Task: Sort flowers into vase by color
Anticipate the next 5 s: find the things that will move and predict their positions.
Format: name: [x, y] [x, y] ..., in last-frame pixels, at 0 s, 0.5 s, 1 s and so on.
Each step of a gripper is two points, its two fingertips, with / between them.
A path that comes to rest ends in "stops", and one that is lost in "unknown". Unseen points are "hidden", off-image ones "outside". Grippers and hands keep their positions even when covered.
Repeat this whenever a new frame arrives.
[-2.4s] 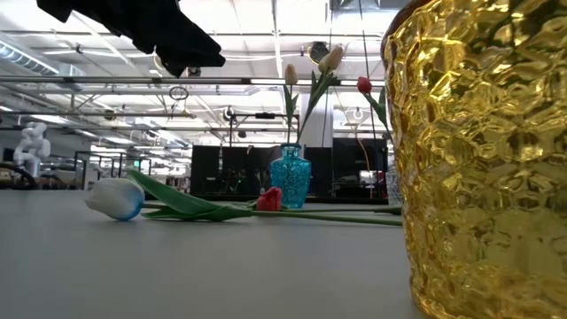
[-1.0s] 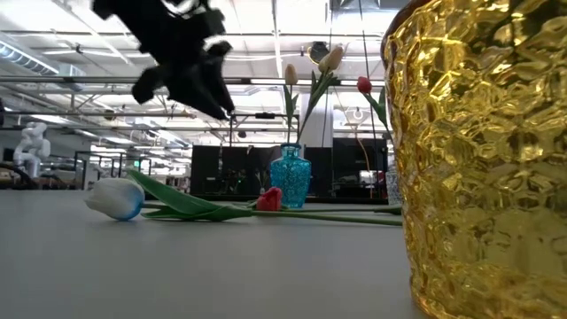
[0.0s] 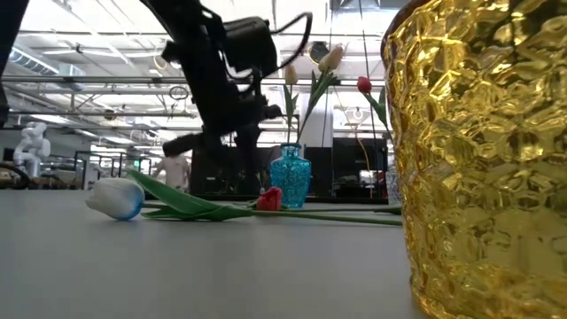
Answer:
red tulip: [263, 201] [263, 201] [263, 201] [264, 202] [269, 202] [274, 202] [274, 192] [278, 143] [277, 71] [275, 39] [286, 19]
robot's left gripper: [253, 179]/[238, 186] [264, 192]/[249, 199] [262, 192]/[247, 199] [263, 203]/[248, 210] [264, 203]/[253, 209] [258, 206]/[257, 206] [255, 202]/[255, 202] [254, 169]/[254, 169] [260, 72]/[260, 72] [263, 12]/[263, 12] outside
robot's right gripper: [443, 89]/[442, 90] [439, 84]/[439, 85] [439, 84]/[439, 85] [439, 84]/[439, 85] [440, 84]/[439, 85] [439, 84]/[439, 85] [438, 83]/[438, 84] [438, 83]/[438, 84] [439, 83]/[438, 84] [410, 32]/[409, 33] [371, 4]/[369, 7]

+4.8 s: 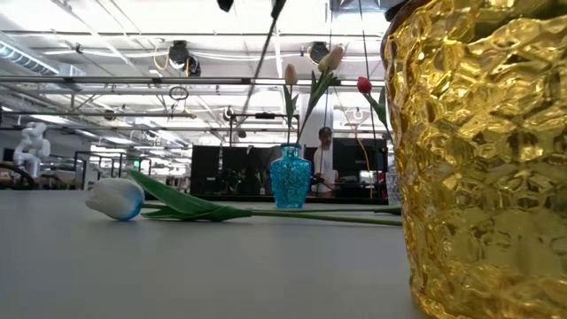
red tulip: [274, 19] [304, 18] [333, 19] [348, 21] [359, 22] [359, 22] [358, 22] [361, 22] [370, 20] hidden hidden
robot's left gripper: outside outside outside outside outside outside outside outside outside outside [289, 23]/[291, 16]
robot's right gripper: [386, 18]/[386, 19] outside outside outside outside outside outside outside outside outside outside

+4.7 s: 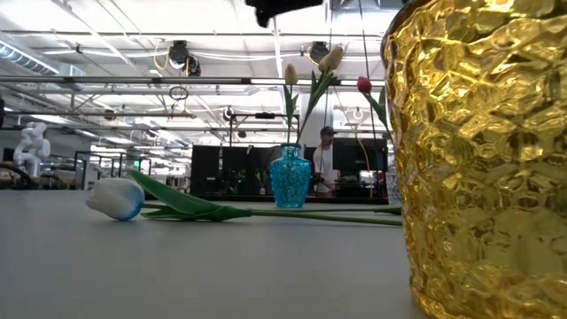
robot's left gripper: outside [271, 44]/[273, 39] [228, 59]/[230, 56] [212, 80]/[214, 78] [215, 76]/[217, 72] stops
robot's right gripper: outside [437, 0]/[437, 0] [458, 10]/[458, 10] outside [438, 3]/[438, 3] [437, 20]/[437, 20] [422, 45]/[422, 45] [415, 49]/[415, 49] [414, 43]/[414, 43] [412, 36]/[412, 36] [411, 36]/[411, 36]

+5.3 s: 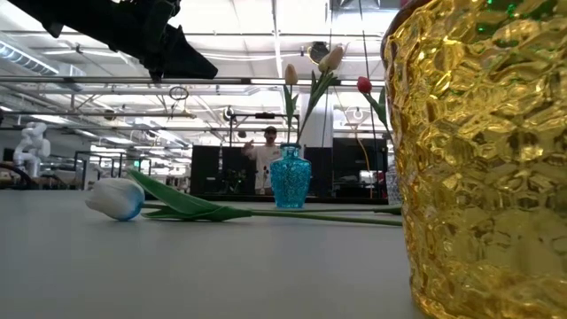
red tulip: hidden hidden hidden [391, 54] [389, 60] [385, 67] [382, 75] [375, 98] stops
robot's left gripper: [216, 76]/[218, 72] [215, 76]/[217, 72] [215, 76]/[217, 72] [215, 76]/[217, 72] [215, 76]/[218, 72] [215, 76]/[218, 72] [215, 76]/[218, 72] [215, 76]/[218, 72] [215, 77]/[217, 72] [214, 82]/[216, 77] [220, 111]/[223, 106]
robot's right gripper: [406, 37]/[406, 37] [399, 47]/[399, 47] [393, 58]/[393, 58] [390, 56]/[390, 56] [387, 62]/[387, 62] [383, 71]/[383, 71] [382, 70]/[382, 71] [384, 67]/[386, 70] [405, 46]/[408, 51] [427, 49]/[429, 54] [459, 32]/[458, 40]

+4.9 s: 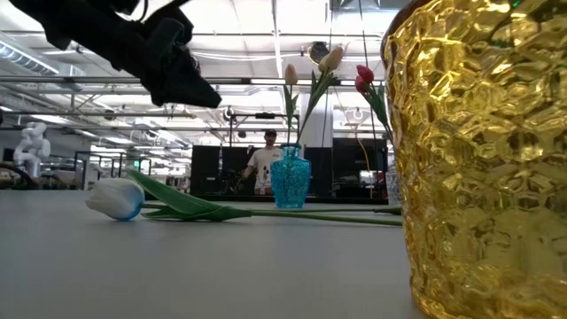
robot's left gripper: [219, 105]/[221, 101] [234, 110]/[236, 104] [242, 114]/[245, 108] [251, 102]/[254, 97] [251, 99]/[255, 94] [250, 102]/[255, 97] [250, 102]/[255, 98] [253, 98]/[257, 93] [253, 87]/[253, 79] [248, 94]/[248, 87] [247, 92]/[246, 84]
robot's right gripper: [454, 42]/[455, 49] [479, 7]/[474, 19] [493, 16]/[485, 29] [485, 41]/[478, 53] [451, 58]/[446, 68] [430, 23]/[421, 34] [439, 23]/[428, 39] [462, 52]/[453, 74] [487, 21]/[479, 50] [547, 24]/[544, 53] outside

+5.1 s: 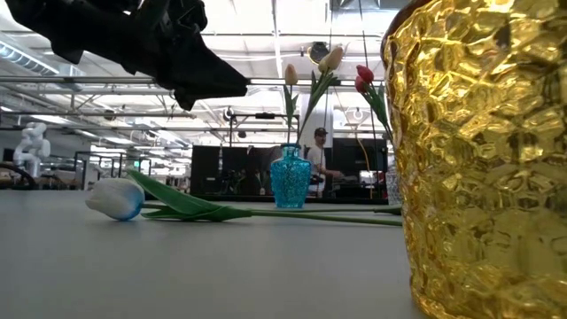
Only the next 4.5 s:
robot's left gripper: [246, 91]/[245, 83] [240, 82]/[237, 72] [232, 73]/[227, 62] [232, 73]/[228, 63] [232, 74]/[228, 63] [227, 69]/[222, 57] stops

